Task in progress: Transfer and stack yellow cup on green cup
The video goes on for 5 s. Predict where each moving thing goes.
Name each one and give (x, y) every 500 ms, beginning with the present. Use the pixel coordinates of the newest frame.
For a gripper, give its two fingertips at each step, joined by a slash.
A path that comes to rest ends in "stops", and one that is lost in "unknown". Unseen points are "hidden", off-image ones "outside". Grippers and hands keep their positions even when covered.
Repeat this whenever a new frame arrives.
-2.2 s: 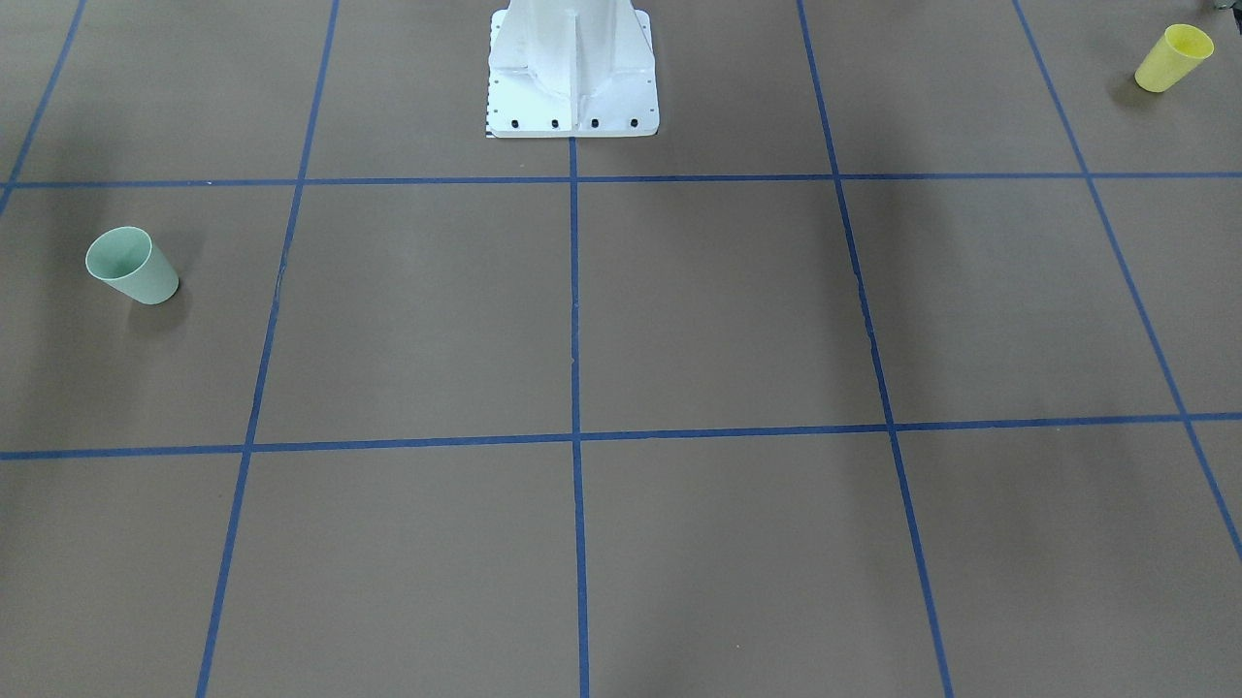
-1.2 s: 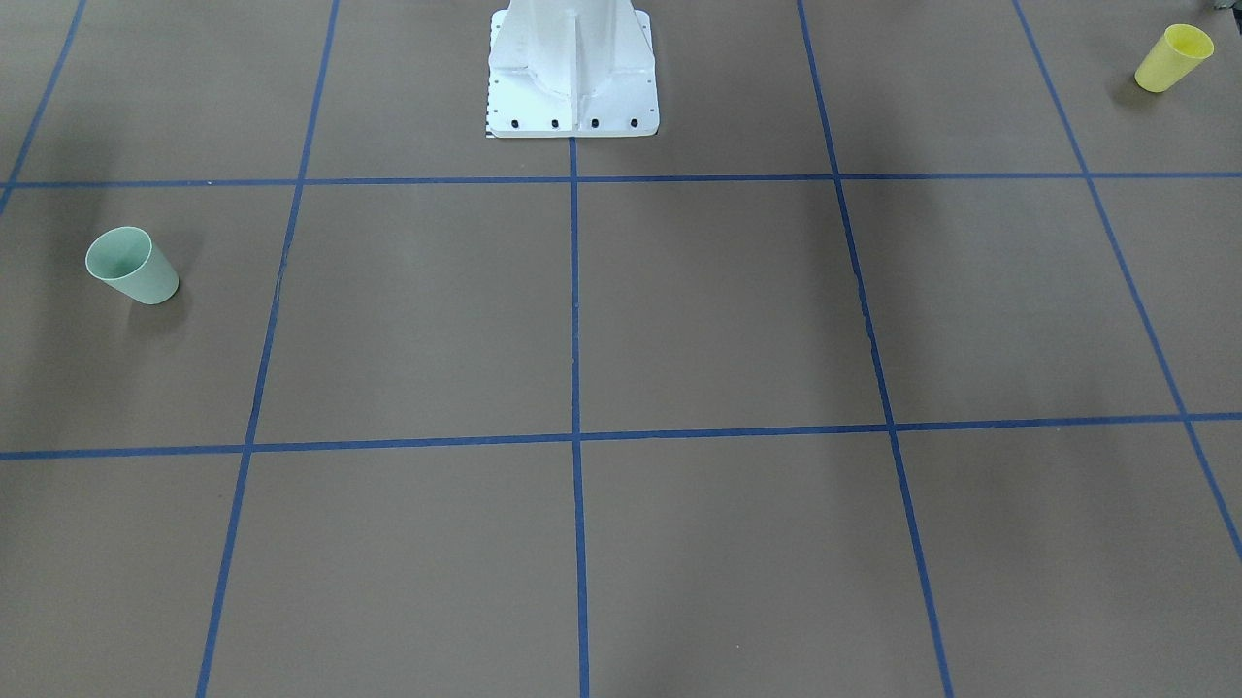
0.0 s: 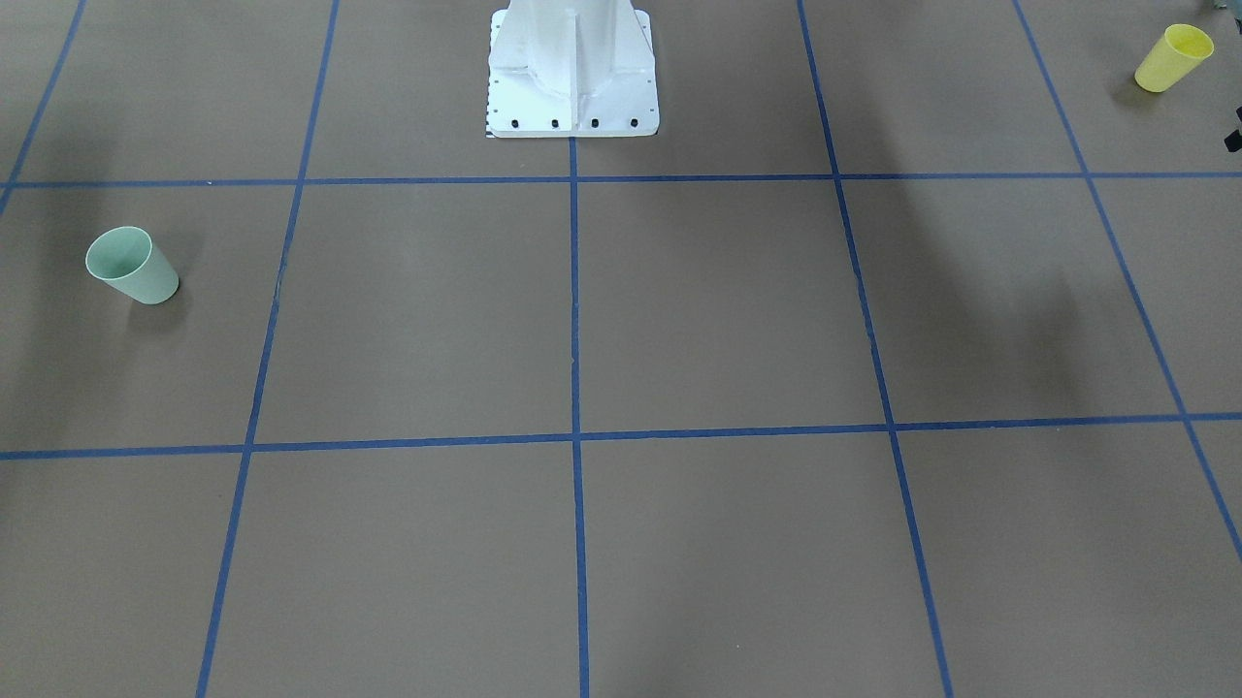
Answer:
robot's left gripper: outside/(1232, 146) outside/(1239, 146) outside (1230, 172)/(1214, 225) (1213, 137)/(1217, 195) (1207, 80)/(1239, 129) (1143, 67)/(1185, 104) (1152, 68)/(1194, 101) (1143, 62)/(1185, 95) (1141, 54)/(1184, 85) (1139, 43)/(1182, 74)
robot's right gripper: outside outside outside outside (8, 286)/outside (18, 284)/outside (24, 284)/outside (24, 284)/outside (24, 284)/outside (31, 284)/outside (35, 284)/outside

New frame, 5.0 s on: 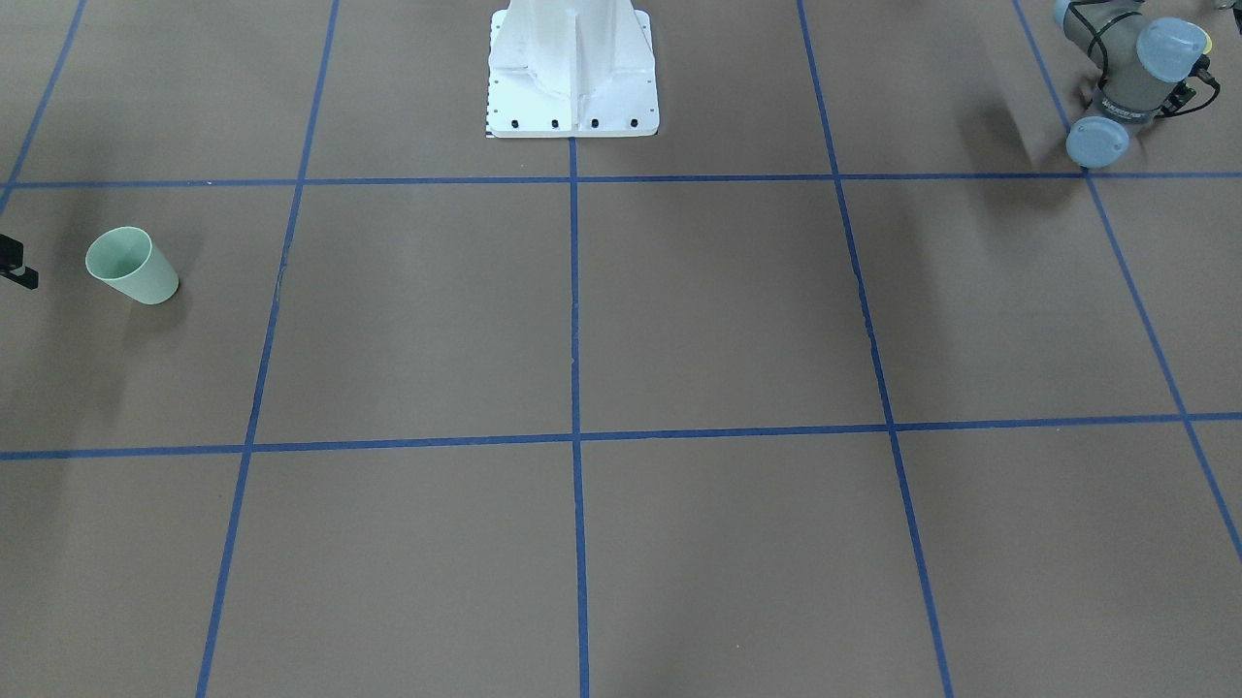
yellow cup: (1172, 58) hidden hidden hidden hidden hidden hidden hidden hidden (1007, 506) (764, 441)
robot's left gripper: (1140, 43)/(1183, 74) (1152, 38)/(1195, 67) (1174, 31)/(1207, 53) outside outside outside outside outside outside (1010, 536)/(950, 553) (753, 472)/(695, 462)
robot's right gripper: (35, 284)/outside (36, 283)/outside (37, 283)/outside (39, 282)/outside (40, 287)/outside (46, 300)/outside (51, 324)/outside (54, 331)/outside (58, 340)/outside (62, 348)/outside (79, 363)/(1, 384)

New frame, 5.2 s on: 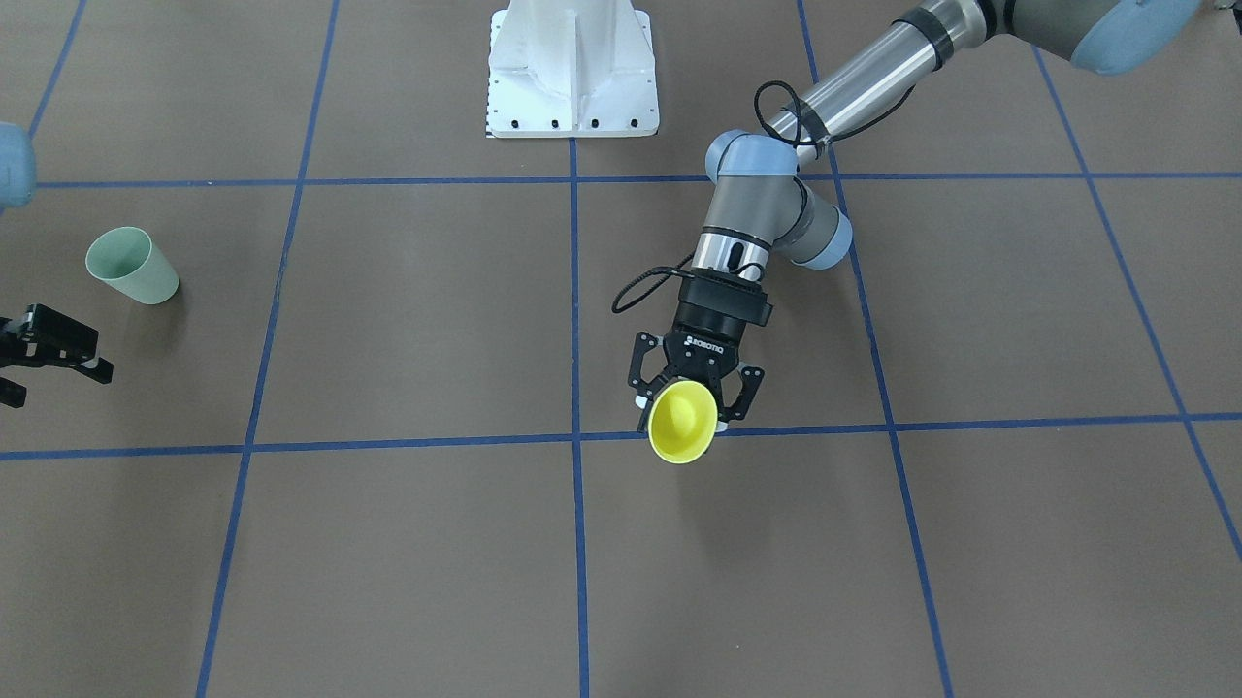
yellow cup: (683, 419) (635, 385) (586, 350) (560, 325) (584, 323) (582, 317) (576, 310) (569, 303) (564, 301) stops
robot's left gripper: (702, 452)/(646, 436) (560, 398)/(516, 366) (534, 362)/(496, 327) (574, 367)/(536, 332) (593, 361)/(556, 326) (590, 356)/(553, 321) (587, 352)/(550, 317) (577, 342)/(541, 310) stops
robot's right gripper: (107, 375)/(27, 398) (229, 388)/(149, 409) (347, 372)/(268, 391) (454, 339)/(378, 361) (518, 314)/(449, 339) (536, 321)/(478, 342) (545, 317)/(489, 338) (551, 312)/(494, 333) (549, 305)/(496, 325) (551, 298)/(510, 313) (546, 301)/(522, 310)

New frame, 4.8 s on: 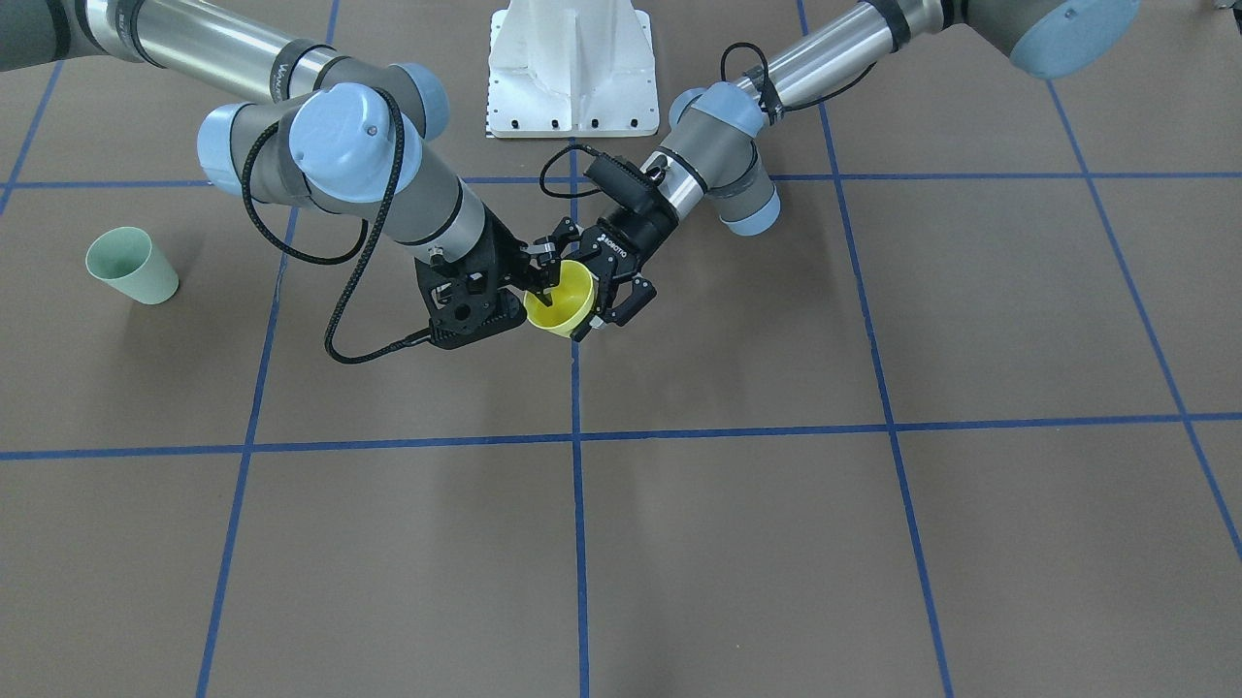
yellow cup: (563, 299) (561, 293) (559, 287) (555, 281) (405, 267) (254, 253) (125, 237) (72, 230) (85, 233) (93, 236) (95, 237)
robot's left gripper: (571, 338)/(535, 307) (572, 337)/(536, 305) (577, 336)/(530, 294) (578, 334)/(528, 290) (583, 334)/(531, 291) (605, 346)/(544, 306) (660, 398)/(590, 363) stops
robot's right gripper: (547, 300)/(519, 310) (544, 302)/(527, 308) (541, 301)/(537, 303) (524, 282)/(520, 284) (412, 274)/(409, 275) (229, 245)/(226, 245) (77, 215)/(73, 215) (38, 216)/(34, 216) (55, 223)/(52, 222) (62, 222)/(59, 221) (66, 226)/(63, 226)

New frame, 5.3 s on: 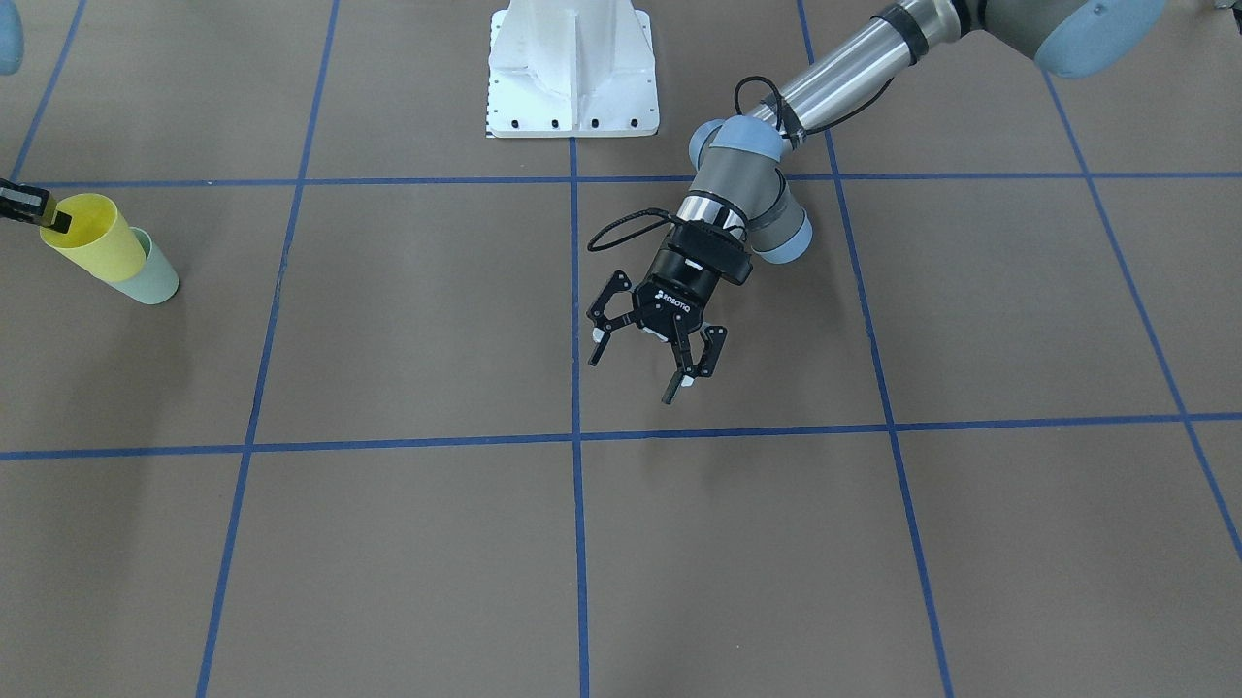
yellow cup: (97, 239) (97, 235) (97, 232) (108, 242) (124, 258) stops
robot's left gripper: (662, 402)/(594, 367) (661, 402)/(593, 366) (661, 402)/(593, 366) (661, 402)/(593, 366) (679, 418)/(608, 386) (805, 512)/(722, 503) (971, 578)/(880, 580) (1119, 556)/(1023, 561) outside/(1163, 495) outside outside
robot's right gripper: (68, 225)/(65, 225) (69, 218)/(66, 218) (68, 217)/(65, 217) (80, 219)/(53, 215) (98, 223)/(30, 218) (93, 270)/(17, 271) (89, 310)/(6, 312) (73, 324)/outside (42, 347)/outside outside outside

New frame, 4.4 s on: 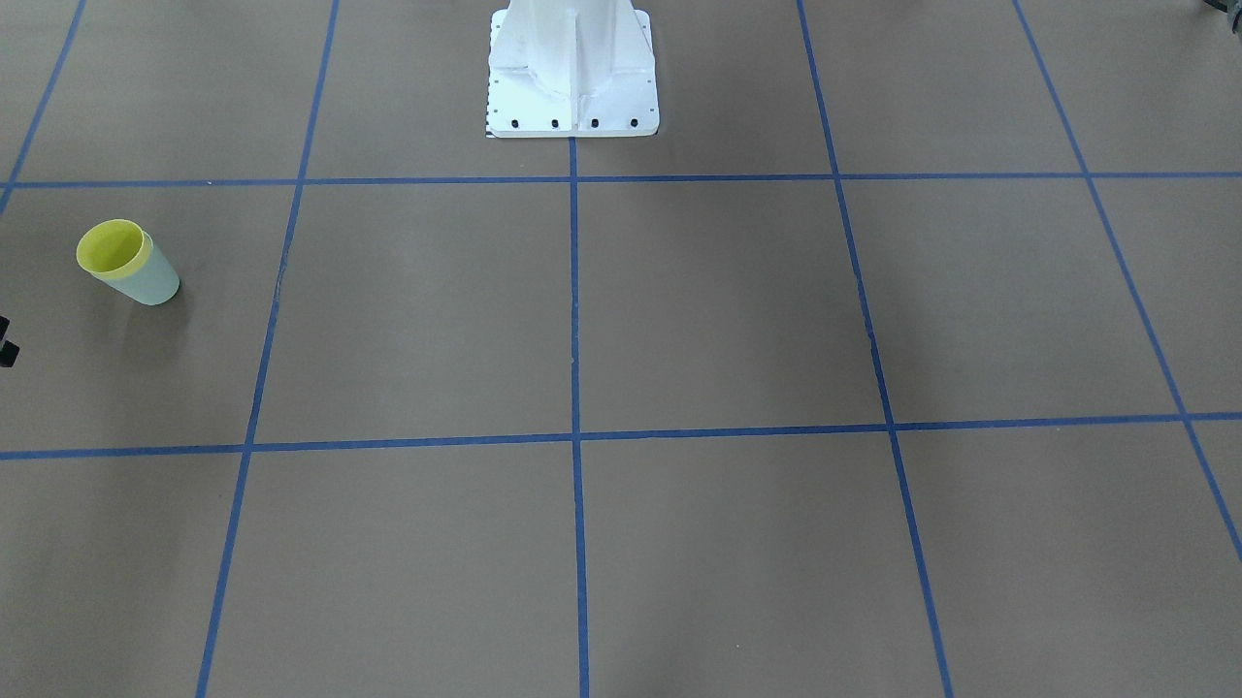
robot's right gripper: (10, 358)/outside outside outside outside outside outside outside outside outside outside outside

